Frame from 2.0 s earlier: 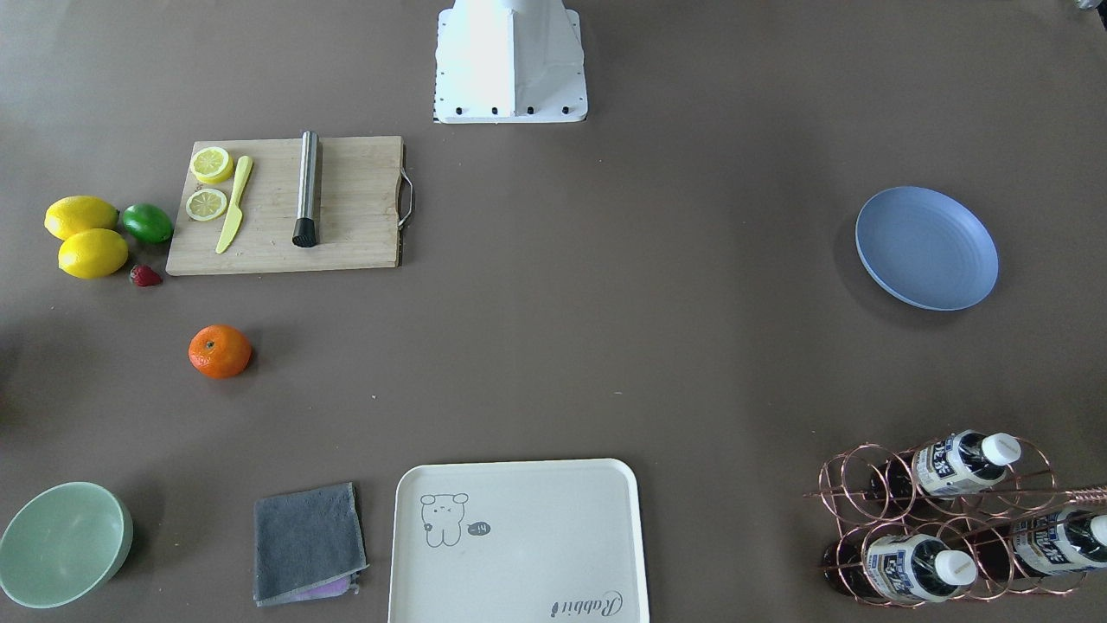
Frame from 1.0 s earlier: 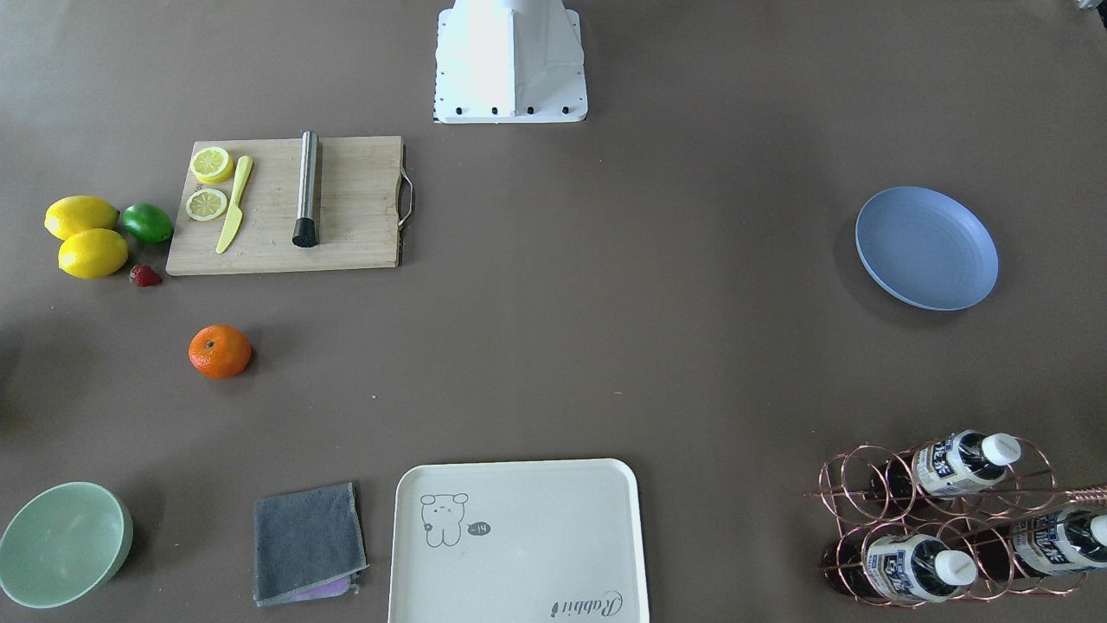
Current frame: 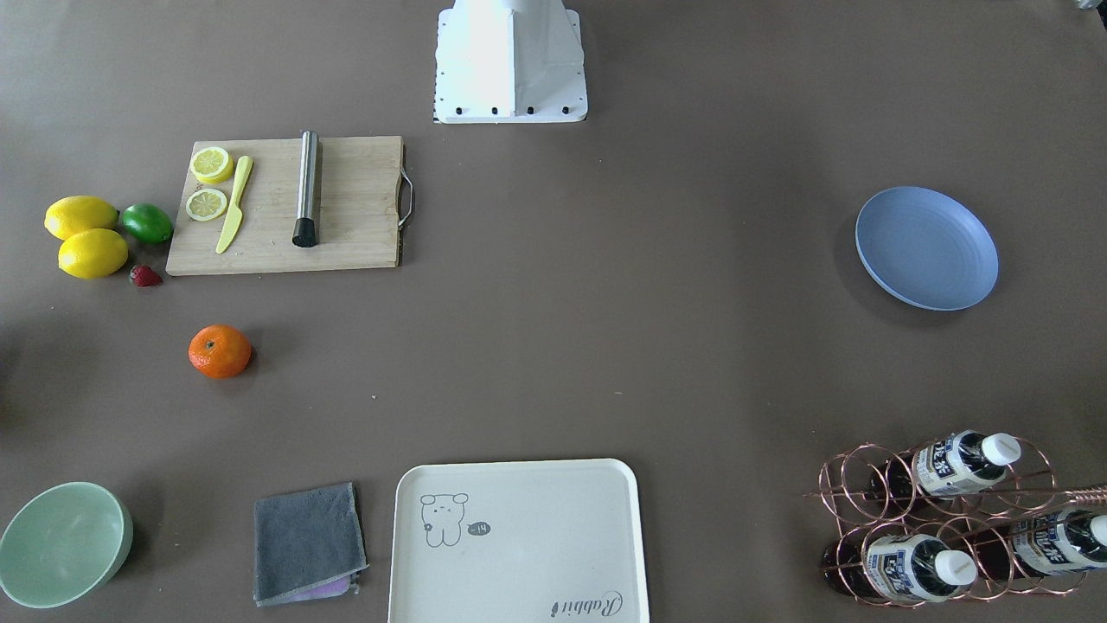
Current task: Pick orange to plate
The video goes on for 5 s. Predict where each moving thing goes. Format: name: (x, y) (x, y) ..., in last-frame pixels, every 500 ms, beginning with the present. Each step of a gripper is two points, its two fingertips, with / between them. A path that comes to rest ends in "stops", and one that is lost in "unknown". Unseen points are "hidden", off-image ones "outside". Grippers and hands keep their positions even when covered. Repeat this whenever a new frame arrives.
blue plate: (927, 247) (927, 247) (927, 247) (927, 247) (927, 247) (918, 235) (847, 240) (750, 255) (661, 269) (611, 280) (562, 291)
robot's left gripper: outside outside/(1059, 245) (1048, 282)/(996, 261) (1028, 264)/(981, 244) (1009, 261)/(981, 249) (988, 256)/(983, 254) (948, 244)/(947, 243) (868, 254)/(866, 253) (715, 275)/(714, 274) (609, 282)/(607, 282) (593, 293)/(590, 293)

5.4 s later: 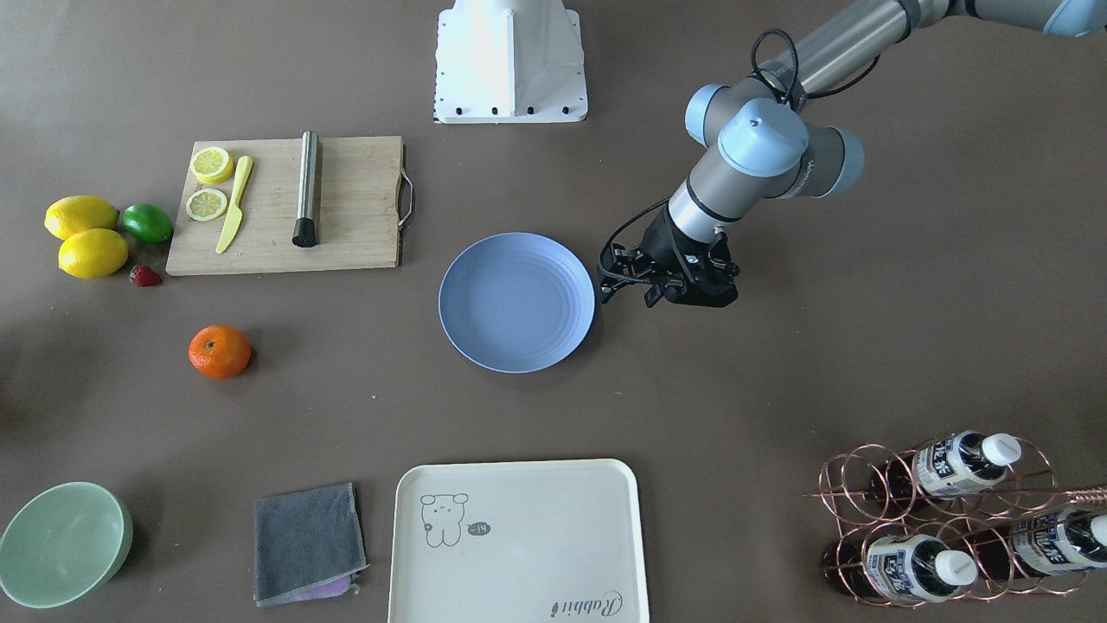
orange: (220, 351) (220, 351) (220, 351) (220, 351) (220, 351) (219, 351) (221, 351) (227, 350) (278, 339) (383, 317) (475, 298)
robot's left gripper: (643, 302)/(604, 299) (773, 324)/(718, 318) (999, 320)/(938, 303) outside outside outside outside stops
robot's right gripper: outside (81, 303)/(5, 305) (190, 338)/(119, 340) (232, 354)/(163, 356) (237, 357)/(169, 360) (243, 358)/(177, 360) (254, 354)/(189, 356) (255, 352)/(195, 353) (286, 351)/(234, 350) (418, 324)/(370, 313) (523, 300)/(478, 286)

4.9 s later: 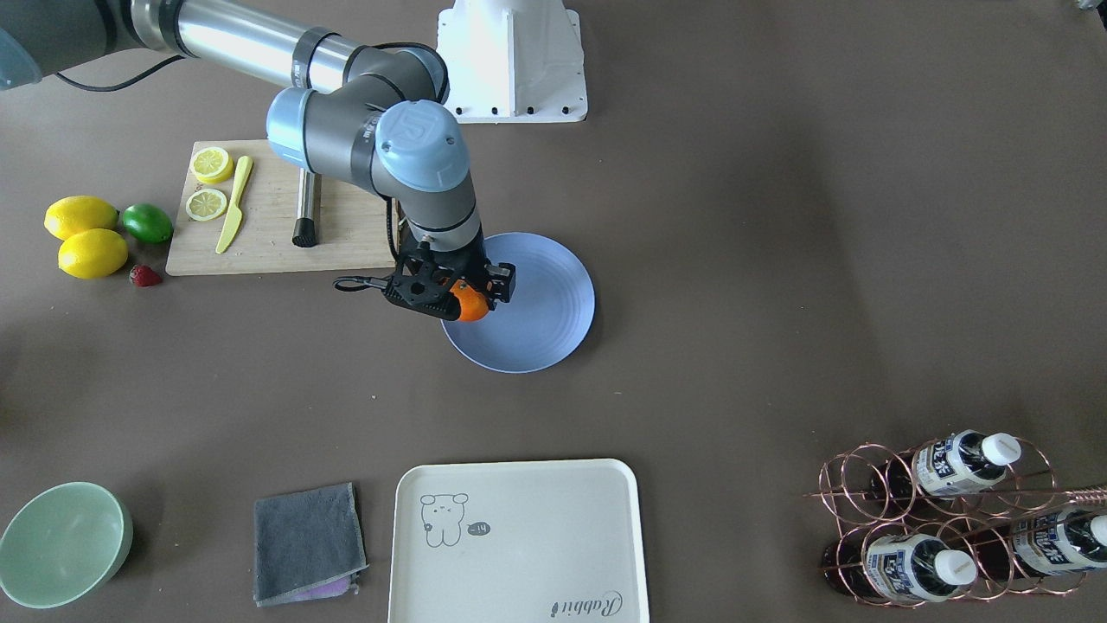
orange: (465, 299) (507, 294) (523, 293) stops
robot's right gripper: (507, 302)/(462, 288) (544, 298)/(501, 284) (544, 312)/(490, 296) (455, 336)/(390, 322) (230, 361)/(151, 359) (15, 328)/outside outside outside outside outside outside

